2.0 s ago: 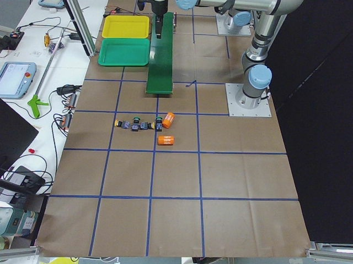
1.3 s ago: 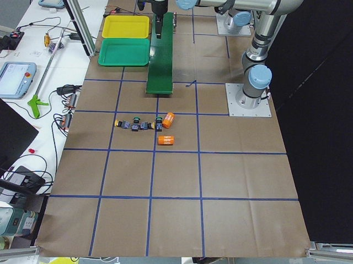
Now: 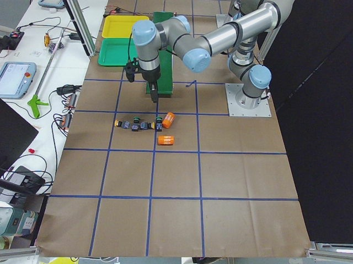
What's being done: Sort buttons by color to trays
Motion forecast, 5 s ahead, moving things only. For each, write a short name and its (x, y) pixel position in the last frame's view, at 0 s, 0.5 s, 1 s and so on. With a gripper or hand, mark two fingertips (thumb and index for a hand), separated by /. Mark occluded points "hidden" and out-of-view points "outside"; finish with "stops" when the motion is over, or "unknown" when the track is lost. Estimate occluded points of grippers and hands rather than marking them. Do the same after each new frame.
orange cylinder with white print: (166, 140) (166, 140) (166, 140) (166, 140) (165, 140) (164, 140) (160, 117) (156, 93) (155, 82) (156, 80) (157, 77)
black smartphone: hidden hidden hidden (18, 16) (27, 14) (36, 13) stops
human hand: outside outside outside (5, 17)/(7, 11) (11, 20)/(15, 14) (16, 24)/(22, 17) outside outside outside outside outside
robot's left gripper: (156, 99)/(154, 85) (150, 132)/(153, 117) (156, 144)/(158, 129) (163, 145)/(165, 131) (165, 144)/(166, 133) (163, 144)/(164, 136) (154, 127)/(158, 120) (150, 94)/(156, 89) (151, 78)/(159, 77) (154, 79)/(162, 79) (153, 78)/(162, 78)
robot's right gripper: outside outside outside outside outside outside outside outside outside outside (174, 1)/(161, 0)

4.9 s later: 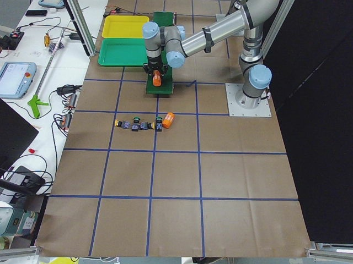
orange cylinder with white print: (157, 79) (160, 73) (162, 67) (162, 61) (162, 56) (162, 51) (163, 48) hidden hidden hidden hidden
orange cylinder: (168, 120) (168, 120) (168, 120) (168, 120) (168, 120) (168, 120) (166, 117) (161, 101) (156, 86) (156, 78) (158, 75)
robot's left gripper: (154, 79)/(162, 79) (148, 80)/(163, 80) (150, 93)/(165, 94) (160, 108)/(175, 109) (165, 117)/(180, 119) (165, 119)/(179, 120) (164, 119)/(173, 121) (159, 109)/(167, 110) (151, 89)/(159, 89) (155, 77)/(163, 76) (158, 76)/(166, 75)
robot's right gripper: outside (169, 4)/(157, 2) (173, 9)/(161, 7) (176, 6)/(163, 6) (178, 4)/(165, 6) (178, 3)/(165, 5) (178, 3)/(165, 4) (177, 3)/(165, 5) (177, 4)/(165, 5) (177, 6)/(164, 7) (176, 7)/(163, 8)

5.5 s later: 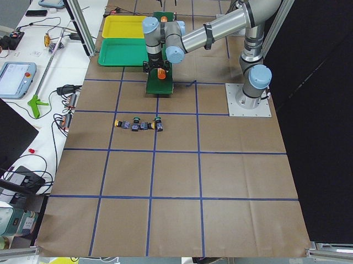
orange cylinder with white print: (164, 23) (164, 19) (165, 15) (165, 12) (165, 10) stops
orange cylinder: (161, 73) (162, 68) (162, 61) (162, 55) (163, 50) (163, 47) hidden hidden hidden (164, 25) (164, 23)
green push button: (159, 124) (159, 124) (159, 124) (159, 124) (159, 124) (159, 120) (159, 105) (159, 90) (160, 80) (161, 74) hidden
robot's left gripper: (152, 77)/(166, 75) (150, 94)/(166, 91) (153, 113)/(169, 108) (154, 124)/(169, 120) (154, 128)/(169, 124) (157, 127)/(169, 124) (159, 121)/(164, 120) (157, 96)/(162, 96) (159, 79)/(164, 78) (157, 77)/(167, 76) (153, 92)/(168, 90)

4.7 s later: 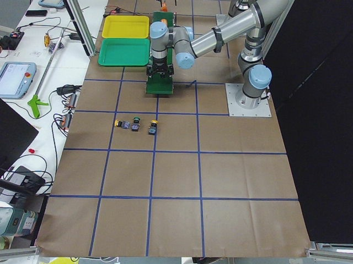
orange cylinder: (164, 25) (164, 21) (164, 18) (164, 14) (164, 10) stops
green push button: (162, 71) hidden hidden (163, 53) (163, 50) (163, 46) (163, 41) (163, 35) (162, 30) (161, 26) (152, 12)
yellow push button: (153, 128) (153, 128) (153, 128) (153, 128) (153, 128) (154, 120) (154, 108) (156, 94) (158, 80) (158, 72) (159, 64)
robot's left gripper: (154, 80)/(168, 79) (153, 100)/(168, 98) (151, 115)/(167, 115) (147, 126)/(162, 128) (148, 130)/(160, 132) (150, 126)/(157, 127) (151, 100)/(158, 100) (154, 84)/(160, 83) (152, 83)/(163, 82) (141, 96)/(156, 94) (131, 109)/(147, 108)
robot's right gripper: (176, 7)/(163, 8) (176, 7)/(163, 8) (176, 7)/(163, 8) (176, 7)/(163, 9) (176, 11)/(163, 13) (172, 19)/(160, 21) (168, 33)/(156, 33) (169, 35)/(157, 36) (169, 33)/(158, 34) (165, 29)/(160, 29) (158, 18)/(154, 18)

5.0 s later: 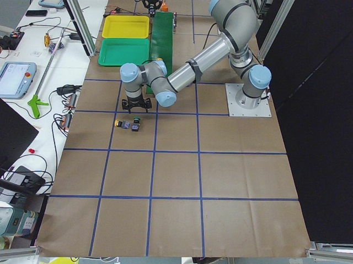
green push button: (152, 11) (142, 19) (136, 33) (129, 47) stops
yellow push button: (159, 64) (159, 59) (160, 54) (160, 49) (160, 44) (161, 39) (161, 34) (161, 29) (161, 25) (151, 20) (141, 16)
green push button: (136, 124) (136, 124) (136, 124) (136, 124) (142, 110) (149, 96) (156, 82) (158, 77) (159, 73) (160, 68) (160, 63)
robot's left gripper: (131, 111)/(147, 110) (134, 121)/(149, 121) (134, 120)/(148, 121) (135, 123)/(141, 124) (135, 120)/(141, 121) (142, 97)/(147, 97) (154, 84)/(159, 84) (157, 80)/(164, 80) (149, 88)/(163, 85) (140, 108)/(153, 100) (129, 127)/(139, 117)
robot's right gripper: (157, 17)/(152, 17) (141, 21)/(136, 21) (133, 40)/(128, 39) (137, 38)/(126, 36) (151, 21)/(138, 21) (166, 18)/(153, 18) (168, 27)/(155, 27) (168, 33)/(156, 33) (166, 29)/(158, 28) (163, 23)/(158, 23) (149, 15)/(144, 15)

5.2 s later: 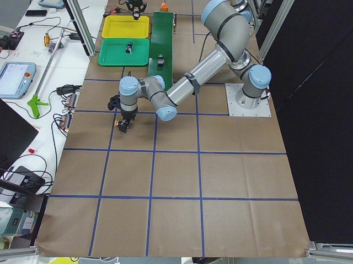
yellow push button: (136, 14) (136, 22) (136, 29) stops
green push button: (161, 61) (161, 56) (161, 51) (162, 46) (162, 41) (162, 37) hidden hidden hidden hidden (129, 16)
yellow push button: (122, 124) (122, 124) (122, 124) (126, 119) (132, 112) (138, 103) (147, 91) (156, 79) (160, 72) (161, 69) (162, 66)
robot's left gripper: (126, 131)/(134, 120) (120, 132)/(126, 120) (117, 129)/(123, 118) (121, 129)/(125, 121) (126, 122)/(129, 117) (136, 105)/(141, 101) (145, 85)/(150, 83) (154, 77)/(160, 76) (159, 77)/(165, 77) (154, 74)/(167, 73) (153, 62)/(167, 56)
robot's right gripper: (142, 18)/(137, 17) (137, 28)/(132, 27) (142, 23)/(130, 22) (155, 13)/(142, 13) (161, 21)/(149, 21) (166, 33)/(154, 33) (167, 33)/(156, 33) (164, 30)/(159, 29) (163, 21)/(158, 21) (156, 8)/(150, 8) (137, 16)/(132, 15)

